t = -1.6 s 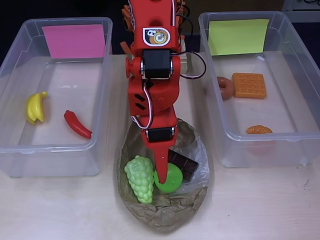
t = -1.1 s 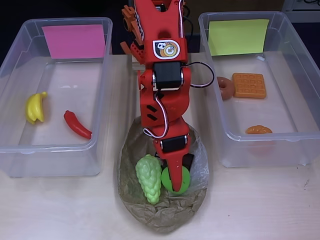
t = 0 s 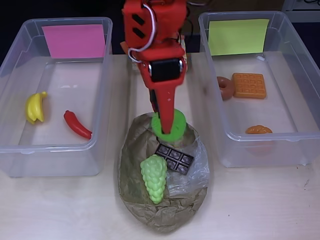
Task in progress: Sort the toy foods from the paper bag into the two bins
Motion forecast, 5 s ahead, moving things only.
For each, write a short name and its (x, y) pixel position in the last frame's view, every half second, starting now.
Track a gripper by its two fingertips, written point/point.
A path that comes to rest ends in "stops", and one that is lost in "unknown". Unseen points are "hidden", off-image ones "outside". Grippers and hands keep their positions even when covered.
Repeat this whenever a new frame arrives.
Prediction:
green toy apple: (169, 125) (110, 113) (60, 107) (57, 137) (33, 125) (38, 127) (30, 125) stops
light green toy grapes: (154, 178) (154, 178) (154, 178) (154, 178) (154, 178) (154, 178) (154, 178) (154, 178) (155, 178) (160, 179) (147, 168)
red toy chili pepper: (77, 125) (77, 125) (79, 122) (91, 101) stops
gripper: (156, 114)/(161, 126) (75, 81)/(67, 93) (68, 86)/(51, 104) (80, 91)/(66, 111) (143, 95)/(140, 110) (175, 145)/(164, 153) (183, 162)/(170, 168) (181, 177)/(153, 185) (171, 174)/(146, 181) (169, 172)/(150, 182) (179, 164)/(164, 180)

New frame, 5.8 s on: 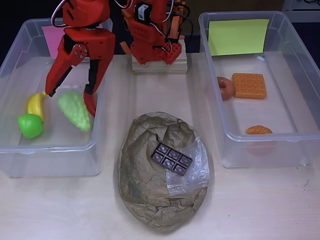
light green toy grapes: (74, 109) (70, 113) (74, 104) (68, 106) (63, 106) stops
dark brown toy chocolate bar: (171, 158) (171, 158) (171, 158) (171, 158) (171, 159) (170, 162) (169, 164) (168, 167) (178, 159) (198, 134) (260, 95)
gripper: (92, 94)/(59, 99) (92, 92)/(58, 99) (142, 112)/(111, 125) (174, 133)/(146, 147) (178, 145)/(153, 159) (178, 151)/(155, 167) (178, 153)/(157, 169) (180, 163)/(164, 178) (177, 166)/(168, 177) (185, 150)/(179, 163) (279, 90)/(276, 94)

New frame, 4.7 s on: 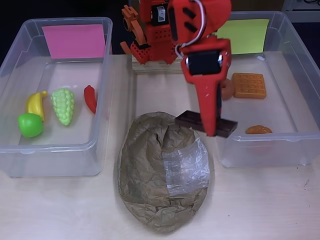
dark brown toy chocolate bar: (206, 124) (296, 76) (294, 77) (272, 89) (251, 108) stops
gripper: (215, 126)/(212, 135) (312, 76)/(310, 80) (300, 78)/(290, 91) (289, 66)/(272, 82) (296, 58)/(274, 92) (292, 72)/(280, 92) (285, 84)/(285, 84) (177, 102)/(177, 102) (145, 111)/(145, 111) (151, 100)/(151, 100) (155, 98)/(155, 98)

